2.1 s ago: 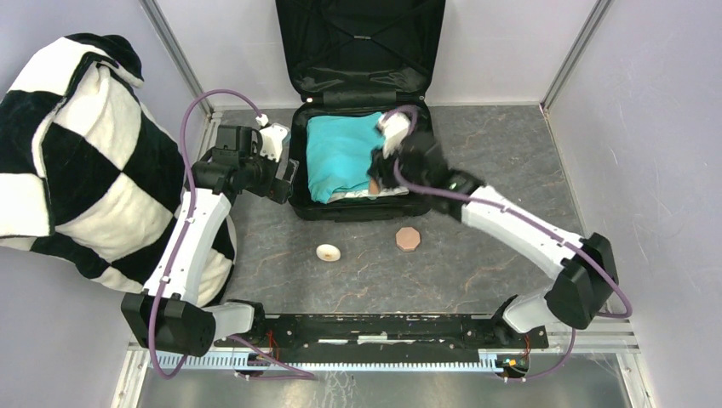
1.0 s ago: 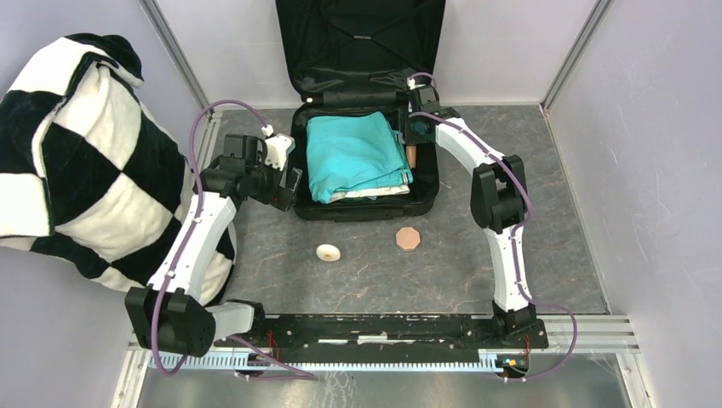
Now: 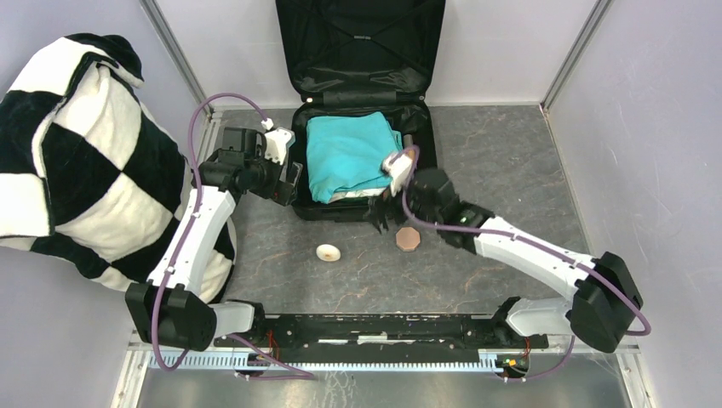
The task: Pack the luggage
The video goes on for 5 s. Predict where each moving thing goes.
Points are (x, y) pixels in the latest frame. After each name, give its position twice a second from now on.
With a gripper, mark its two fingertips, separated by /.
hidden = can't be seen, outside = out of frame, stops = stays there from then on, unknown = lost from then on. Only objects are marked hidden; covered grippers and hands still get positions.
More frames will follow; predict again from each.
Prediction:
cream oval cosmetic container: (328, 252) (328, 252) (328, 250) (339, 212) (415, 136) stops
robot's right gripper: (367, 212)/(389, 191) (333, 256)/(344, 230) (326, 251)/(331, 238) (340, 209)/(342, 206) (416, 137)/(419, 136) (414, 132)/(427, 131) (412, 130)/(439, 127) (402, 232)/(430, 217) (398, 252)/(423, 236) (399, 247)/(418, 234) (406, 176)/(425, 169)

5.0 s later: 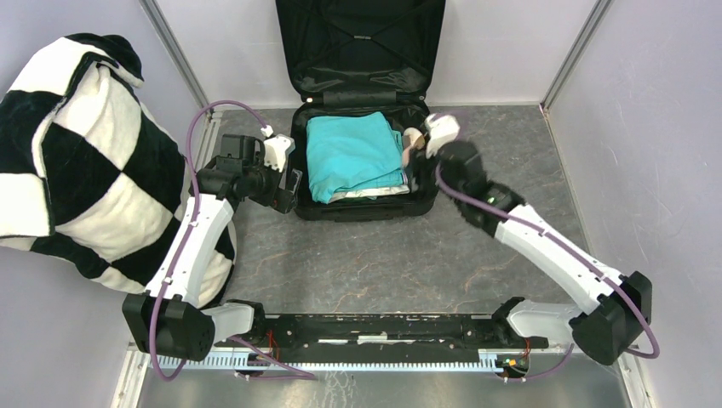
black hard-shell suitcase: (362, 110) (362, 110) (362, 110) (362, 110) (362, 110) (362, 110) (363, 116) (363, 121) (351, 152) (345, 193) (345, 199)
tan cosmetic tube: (408, 151) (408, 151) hidden (408, 151) (408, 151) (408, 151) (407, 165) (406, 179) (401, 209) (401, 217) (400, 218)
cream oval cosmetic container: (414, 140) (414, 140) (414, 140) (414, 140) (414, 140) (414, 140) (414, 153) (414, 166) (411, 196) (411, 204) hidden
pink octagonal compact: hidden hidden hidden (419, 169) (419, 169) (419, 169) (416, 184) (413, 199) (407, 231) (406, 240) (406, 240)
folded teal cloth: (355, 156) (355, 156) (355, 156) (355, 156) (355, 156) (355, 156) (352, 166) (349, 178) (340, 206) (339, 214) (338, 214)
robot's left gripper: (268, 189)/(296, 203) (268, 189)/(296, 202) (268, 189)/(296, 202) (268, 190)/(296, 203) (260, 182)/(288, 190) (259, 182)/(286, 188) (258, 182)/(285, 188) (253, 178)/(281, 185) (246, 179)/(276, 188) (234, 150)/(268, 162) (231, 187)/(265, 197)
robot's right gripper: (409, 168)/(428, 162) (416, 166)/(434, 162) (410, 173)/(434, 168) (440, 102)/(469, 104) (428, 75)/(450, 74) (432, 47)/(448, 48) (437, 50)/(437, 50) (444, 76)/(444, 76) (442, 118)/(442, 118) (433, 166)/(446, 161) (446, 202)/(457, 203)

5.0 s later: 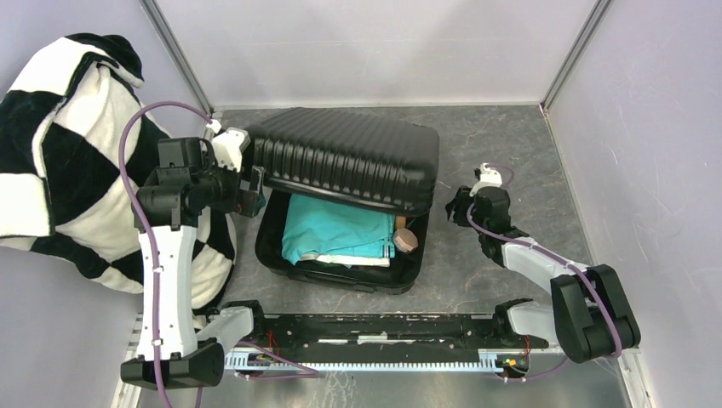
black hard-shell suitcase: (345, 200) (345, 203) (345, 207) (344, 207) (346, 207) (350, 206) (362, 194) (369, 178) (342, 163) (342, 163) (346, 154)
robot's left gripper: (230, 190)/(264, 200) (228, 219)/(261, 232) (225, 211)/(259, 227) (216, 190)/(251, 199) (227, 185)/(259, 191) (238, 179)/(268, 185) (279, 144)/(306, 152) (282, 115)/(310, 124) (236, 125)/(273, 134) (238, 191)/(271, 200) (239, 198)/(271, 204)
robot's right gripper: (447, 205)/(458, 206) (436, 207)/(451, 210) (441, 207)/(455, 212) (444, 221)/(453, 223) (425, 266)/(425, 266) (412, 286)/(412, 286) (413, 261)/(413, 261) (407, 245)/(407, 245) (393, 221)/(395, 221) (471, 174)/(477, 178) (447, 126)/(452, 129)

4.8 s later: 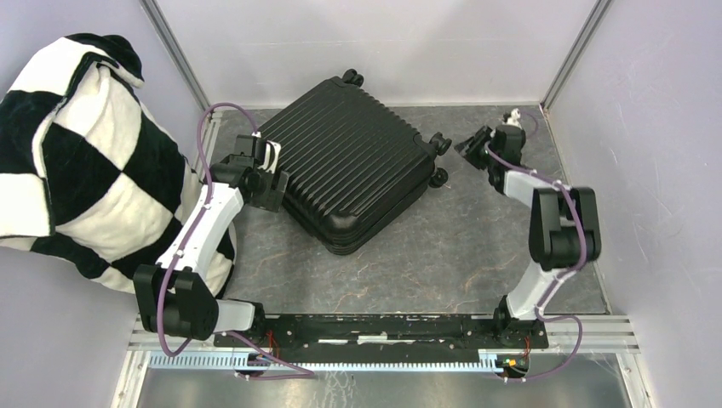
black hard-shell suitcase: (342, 163) (351, 145) (361, 133) (360, 132) (358, 131) (355, 131) (355, 131) (355, 131) (355, 131) (350, 129) (344, 128)
robot's left gripper: (239, 198)/(271, 206) (245, 175)/(276, 179) (251, 175)/(281, 179) (251, 173)/(280, 174) (249, 176)/(278, 176) (246, 178)/(275, 177) stops
robot's right gripper: (458, 146)/(464, 151) (437, 140)/(439, 142) (446, 164)/(451, 166) (443, 172)/(455, 170) (432, 168)/(439, 163) (427, 172)/(429, 170) (428, 169)/(432, 164) (429, 166)/(429, 166) (430, 180)/(430, 180) (432, 170)/(445, 160) (422, 166)/(431, 157)

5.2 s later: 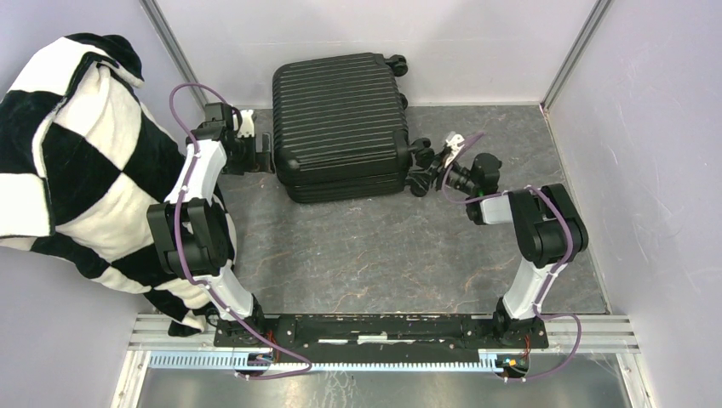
robot's right gripper: (408, 173)/(416, 163) (422, 174)/(433, 168) (413, 170)/(421, 162) (409, 172)/(414, 166) (420, 177)/(426, 173) (410, 172)/(413, 168) (410, 178)/(414, 174) (409, 183)/(411, 179) (408, 172)/(410, 166) (407, 173)/(408, 169) (404, 180)/(405, 177)

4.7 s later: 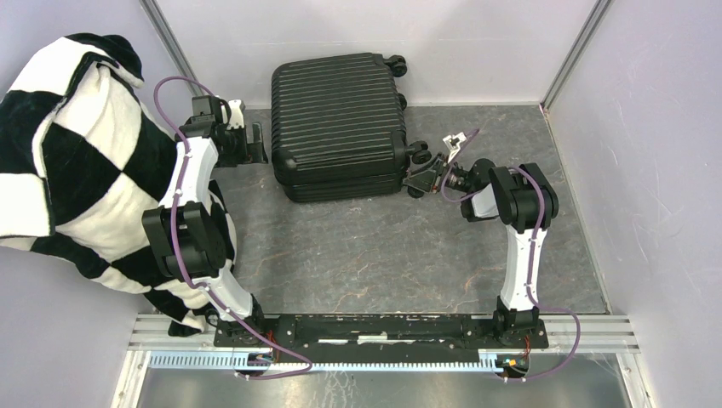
black hard-shell suitcase: (341, 127) (341, 127) (341, 129) (342, 131) (347, 133) (379, 136) (387, 137) (387, 137) (389, 137) (388, 137) (386, 126)
robot's left gripper: (237, 164)/(266, 161) (237, 164)/(266, 161) (241, 172)/(270, 169) (252, 173)/(275, 169) (261, 171)/(281, 171) (297, 184)/(314, 194) (276, 152)/(298, 159) (280, 130)/(302, 130) (301, 170)/(323, 172) (296, 167)/(318, 169) (288, 168)/(310, 170)
robot's right gripper: (404, 180)/(405, 177) (405, 177)/(405, 177) (404, 185)/(404, 185) (393, 199)/(393, 199) (370, 198)/(370, 198) (405, 197)/(405, 197) (425, 198)/(425, 198) (412, 200)/(412, 200) (382, 207)/(382, 207) (356, 209)/(362, 205) (451, 100)/(464, 101)

